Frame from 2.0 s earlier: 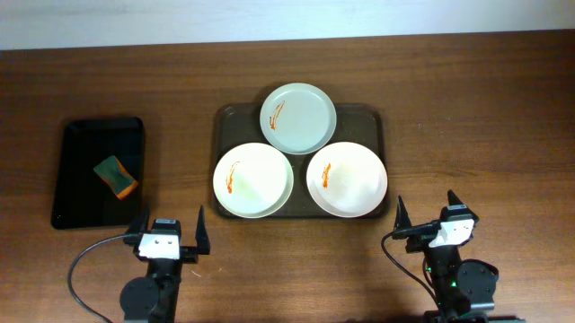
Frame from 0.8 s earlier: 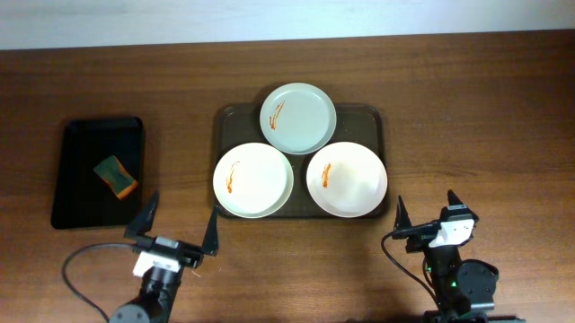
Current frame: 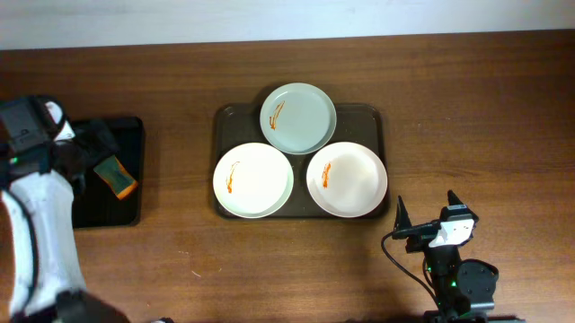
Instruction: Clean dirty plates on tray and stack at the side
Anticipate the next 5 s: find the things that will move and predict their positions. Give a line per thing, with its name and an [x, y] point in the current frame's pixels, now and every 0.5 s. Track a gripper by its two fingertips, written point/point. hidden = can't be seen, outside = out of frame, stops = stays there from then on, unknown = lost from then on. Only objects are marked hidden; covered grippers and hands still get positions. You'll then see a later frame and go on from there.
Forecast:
green and orange sponge: [116, 177] [115, 178] [115, 180] [114, 181] [113, 185] [104, 172] [92, 125] [164, 145] [242, 170] [264, 183] [254, 186]
robot's left gripper: [67, 163]/[109, 138] [110, 194]/[130, 178] [116, 189]/[123, 182] [92, 183]/[123, 156] [104, 178]/[111, 172] [114, 187]/[114, 187] [110, 133]/[110, 133] [91, 135]/[91, 135] [193, 117]/[193, 117] [266, 180]/[266, 180] [249, 186]/[249, 186]
robot's right gripper: [401, 198]/[447, 192] [401, 198]/[447, 192] [401, 198]/[447, 192] [401, 198]/[447, 192] [401, 198]/[447, 192] [401, 198]/[447, 192] [401, 198]/[447, 192] [401, 198]/[447, 192] [401, 198]/[447, 192] [401, 197]/[448, 192] [387, 166]/[434, 135]

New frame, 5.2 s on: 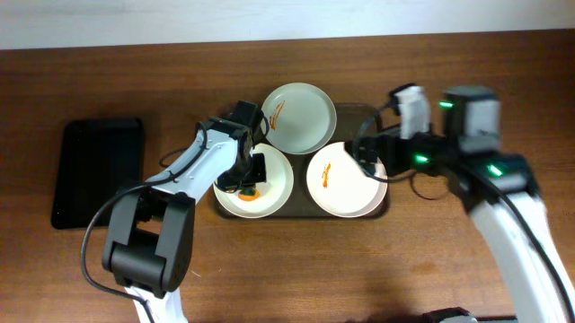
green and orange sponge: [250, 187] [250, 187] [251, 186] [252, 185] [254, 184] [239, 171] [232, 182] [172, 182] [131, 177] stops
cream plate: [253, 180] [253, 180] [254, 180] [256, 180] [257, 180] [257, 181] [257, 182] [267, 149] [258, 128] [313, 127] [423, 125]
robot's left gripper: [251, 186]/[252, 186] [253, 186]/[253, 186] [253, 186]/[253, 186] [260, 181]/[260, 181] [258, 180]/[258, 180] [218, 184]/[218, 184] [248, 185]/[248, 185] [170, 152]/[170, 152] [128, 170]/[128, 170] stops
robot's right gripper: [344, 148]/[380, 137] [293, 162]/[305, 159] [282, 175]/[294, 171] [291, 175]/[293, 174] [291, 175]/[293, 174] [290, 177]/[291, 177] [293, 174]/[293, 174] [297, 132]/[297, 132] [264, 109]/[264, 109] [322, 108]/[322, 108] [490, 126]/[491, 126]

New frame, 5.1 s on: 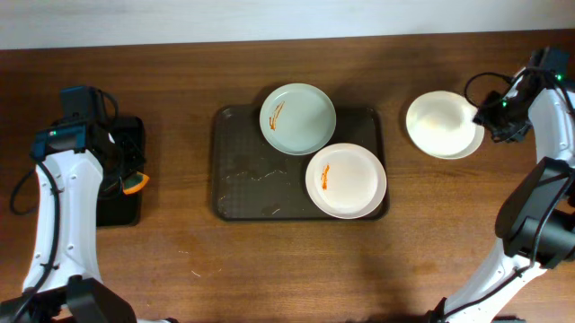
green and orange sponge: [132, 179] [132, 179] [132, 179] [154, 171] [192, 175] [226, 183] [231, 171] [217, 178] [210, 170] [220, 169] [220, 168]
pale blue plate: [298, 119] [281, 135] [264, 151] [256, 168] [254, 173] [252, 175] [250, 177] [267, 153] [313, 100] [327, 110] [377, 97]
robot's left gripper: [127, 172]/[127, 172] [127, 172]/[127, 172] [127, 172]/[127, 172] [148, 164]/[148, 164] [234, 163]/[234, 163] [220, 183]/[220, 183] [243, 180]/[243, 180] [189, 162]/[189, 162] [207, 163]/[207, 163] [217, 162]/[217, 162] [217, 161]/[217, 161]
robot's right gripper: [466, 117]/[486, 129] [315, 113]/[340, 117] [325, 128]/[325, 128] [289, 167]/[293, 166] [289, 167]/[289, 167] [288, 168]/[288, 168] [286, 169]/[287, 169] [295, 169]/[295, 169] [339, 83]/[339, 83] [355, 94]/[355, 94] [422, 93]/[422, 93]

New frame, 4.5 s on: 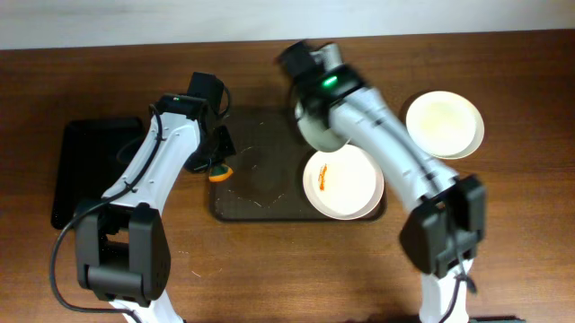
green and orange sponge: [220, 169] [220, 168] [220, 168] [220, 168] [220, 168] [220, 168] [225, 167] [250, 162] [268, 166] [255, 173] [240, 152]
pale blue plate: [327, 110] [377, 97] [417, 113] [445, 124] stops
pinkish white plate: [343, 181] [343, 181] [343, 181] [343, 181] [343, 181] [331, 174] [312, 169] [278, 170] stops
robot's left gripper: [217, 162]/[217, 162] [217, 161]/[217, 161] [217, 161]/[217, 161] [217, 160]/[217, 160] [217, 161]/[217, 161] [217, 162]/[217, 162] [217, 160]/[217, 160] [249, 153]/[249, 153] [277, 160]/[277, 160] [248, 171]/[248, 171] [265, 144]/[265, 144]
robot's right gripper: [355, 94]/[355, 94] [422, 93]/[422, 93] [495, 113]/[496, 113] [409, 135]/[428, 143] [357, 168]/[378, 162] [344, 162]/[364, 161] [353, 170]/[354, 170] [312, 161]/[313, 161] stops

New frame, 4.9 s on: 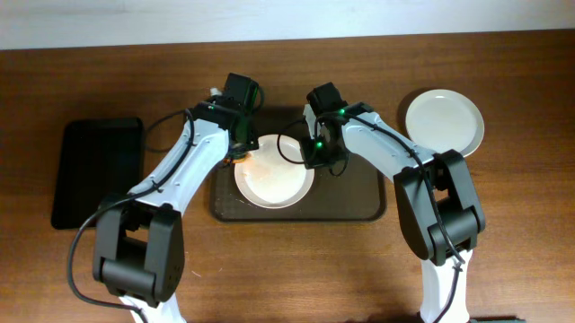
green and orange sponge: [240, 152] [243, 155] [245, 159] [248, 162] [248, 163] [248, 161] [202, 165] [109, 180] [102, 184] stops
pinkish white plate: [274, 171] [295, 150] [317, 128] [338, 107] [383, 109] [441, 118] [446, 123] stops
robot's left gripper: [241, 144]/[241, 144] [267, 166]/[267, 166] [210, 151]/[210, 151] [249, 155]/[249, 155] [249, 155]/[249, 155] [249, 155]/[249, 155] [187, 147]/[187, 147] [98, 183]/[113, 168] [68, 170]/[101, 133] stops
robot's right gripper: [310, 163]/[310, 163] [310, 162]/[311, 162] [324, 155]/[325, 154] [362, 89]/[362, 89] [415, 106]/[415, 106] [451, 121]/[478, 143] [311, 161]/[343, 152] [299, 166]/[331, 153] [326, 147]/[369, 132] [340, 152]/[387, 135] [336, 164]/[377, 143]

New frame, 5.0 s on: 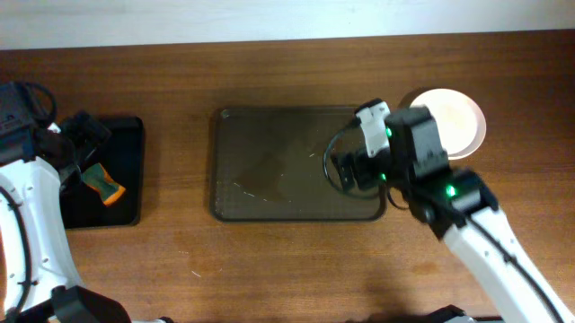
robot's left gripper: [68, 170]/[101, 133] [69, 170]/[101, 133] [69, 170]/[101, 133] [69, 170]/[101, 133] [147, 163]/[192, 147] [152, 217]/[196, 207] [158, 205]/[207, 208] [163, 207]/[210, 211] [148, 206]/[198, 206] stops
robot's right gripper: [334, 160]/[376, 140] [383, 200]/[428, 186] [403, 198]/[451, 193] stops

